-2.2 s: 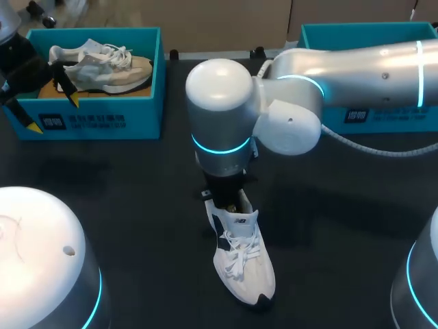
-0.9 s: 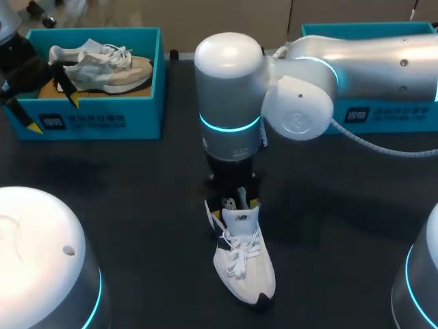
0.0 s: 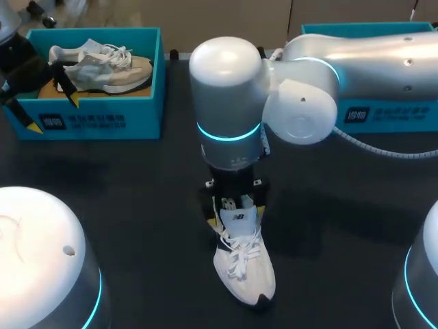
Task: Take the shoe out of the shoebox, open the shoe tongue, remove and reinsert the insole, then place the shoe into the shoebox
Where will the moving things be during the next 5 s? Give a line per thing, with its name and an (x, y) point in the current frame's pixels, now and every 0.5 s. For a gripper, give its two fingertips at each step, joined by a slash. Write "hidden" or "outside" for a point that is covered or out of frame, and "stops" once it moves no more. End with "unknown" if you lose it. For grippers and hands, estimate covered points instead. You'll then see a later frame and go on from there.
robot's right gripper: (216, 223)/(254, 213) (220, 228)/(259, 220) (225, 241)/(267, 237) (236, 247)/(262, 245) (236, 232)/(249, 230) (231, 218)/(242, 216) (233, 224)/(244, 222) (226, 226)/(235, 225) (228, 216)/(236, 214) (225, 208)/(233, 206) (232, 187)/(246, 177)

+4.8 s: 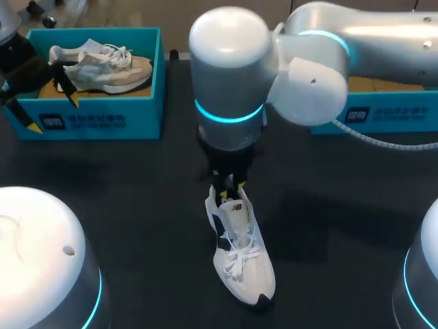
white sneaker: (241, 243) (241, 243) (241, 243) (241, 243) (241, 243) (241, 243) (241, 243) (240, 240) (241, 227) (252, 198) (267, 174)
robot's right gripper: (226, 193)/(236, 188) (223, 182)/(244, 157) (231, 180)/(241, 150) (228, 183)/(229, 149) (230, 184)/(226, 153) (230, 189)/(225, 159) (231, 192)/(226, 163) (225, 191)/(222, 172) (223, 182)/(223, 178) (245, 137)/(245, 133) (257, 126)/(257, 121)

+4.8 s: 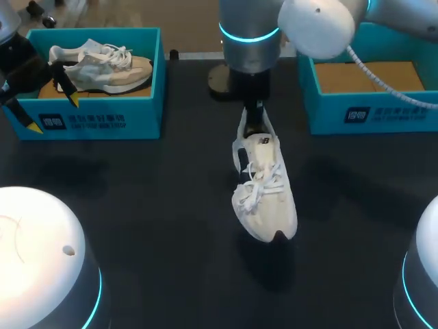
white sneaker: (264, 178) (271, 169) (322, 101) (348, 72) (357, 58) (374, 34) (384, 31) (386, 29) (375, 30) (373, 28) (377, 23)
robot's right gripper: (255, 126)/(255, 121) (262, 114)/(262, 110) (309, 51)/(309, 47) (330, 26)/(329, 22) (342, 14)/(342, 10) outside outside outside (406, 6)/(409, 3) (434, 15)/outside (437, 19)/outside

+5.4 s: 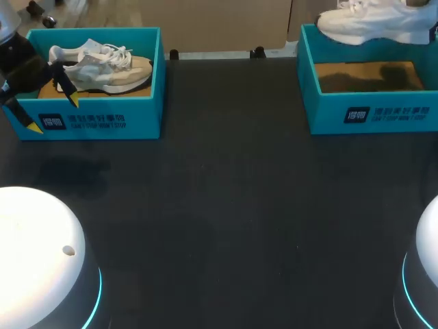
white sneaker: (380, 20) (377, 37) (379, 45) (380, 54) (382, 66) (383, 75) (383, 81) (382, 86) (381, 90) stops
robot's right gripper: (437, 20)/outside (434, 29)/outside (436, 40)/outside (436, 47)/outside outside outside (437, 78)/outside (435, 88)/outside (430, 93)/(435, 93) (428, 96)/(433, 96) (419, 92)/outside

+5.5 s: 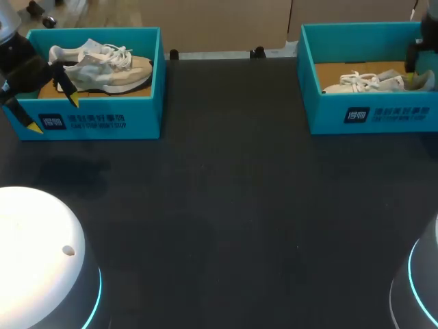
robot's left gripper: (74, 107)/(43, 131) (74, 107)/(43, 131) (74, 107)/(43, 131) (73, 103)/(43, 127) (59, 61)/(43, 86) (50, 49)/(50, 70) (42, 37)/(58, 53) (37, 34)/(65, 41) (33, 39)/(65, 36) (36, 40)/(68, 34) (40, 42)/(70, 44)
robot's right gripper: (412, 78)/outside (408, 70)/outside (403, 82)/outside (403, 87)/outside stops

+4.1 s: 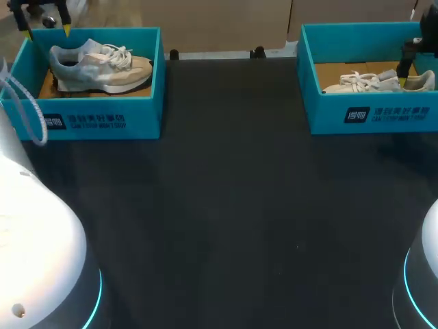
white and beige sneaker: (100, 69) (100, 69) (100, 69) (100, 69) (100, 69) (100, 69) (100, 69) (100, 69) (102, 66) (92, 51) (88, 27)
robot's left gripper: (34, 39)/(65, 34) (38, 40)/(69, 37) (40, 42)/(70, 44) (41, 50)/(71, 50) (41, 59)/(71, 59) (49, 66)/(69, 65) (46, 69)/(67, 68) (50, 71)/(66, 71) (55, 70)/(60, 70) (43, 55)/(49, 55) (35, 33)/(41, 33)

